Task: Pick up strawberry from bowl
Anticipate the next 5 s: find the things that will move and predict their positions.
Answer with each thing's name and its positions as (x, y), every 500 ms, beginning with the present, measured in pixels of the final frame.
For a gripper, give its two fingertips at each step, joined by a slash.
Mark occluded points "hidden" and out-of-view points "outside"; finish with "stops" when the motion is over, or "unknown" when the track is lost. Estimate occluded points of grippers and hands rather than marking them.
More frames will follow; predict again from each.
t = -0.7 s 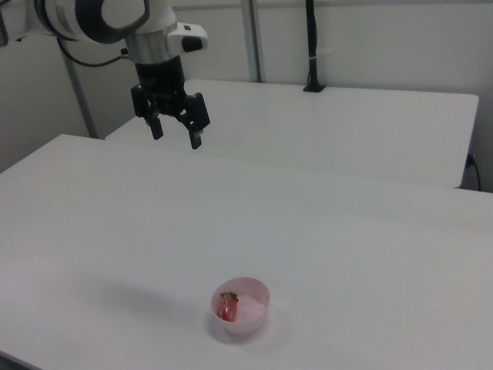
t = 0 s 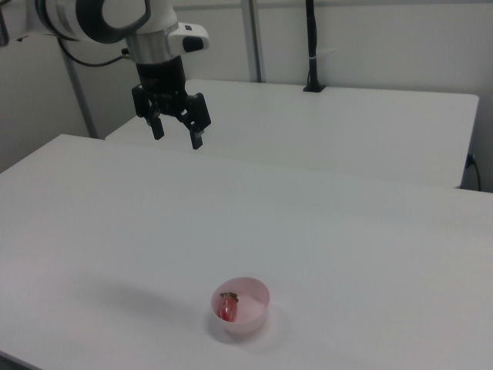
red strawberry: (228, 308) (228, 308) (228, 308) (228, 308) (228, 308) (229, 308) (229, 309) (232, 303) (235, 292) (246, 290) (295, 330)
gripper: (197, 147)/(162, 138) (207, 151)/(167, 149) (247, 210)/(201, 210) (264, 269)/(228, 266) (250, 297)/(223, 292) (251, 305)/(223, 300) (248, 311)/(221, 306) (250, 314)/(225, 310) (244, 314)/(227, 310) (254, 286)/(236, 282) (313, 339)/(291, 335)

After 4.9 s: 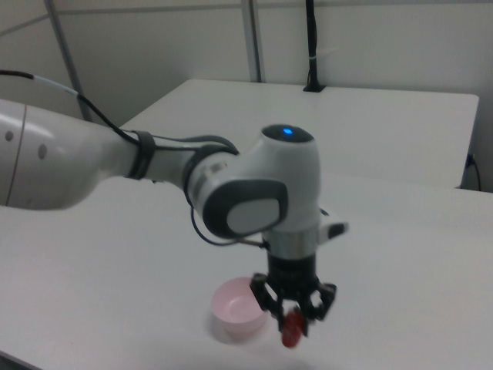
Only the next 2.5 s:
red strawberry: (292, 328) (313, 341) (333, 353) (343, 359) stops
gripper: (304, 330)/(282, 327) outside (365, 357)/(326, 349) (285, 233)/(242, 219) (188, 172)/(156, 158) (191, 148)/(158, 138)

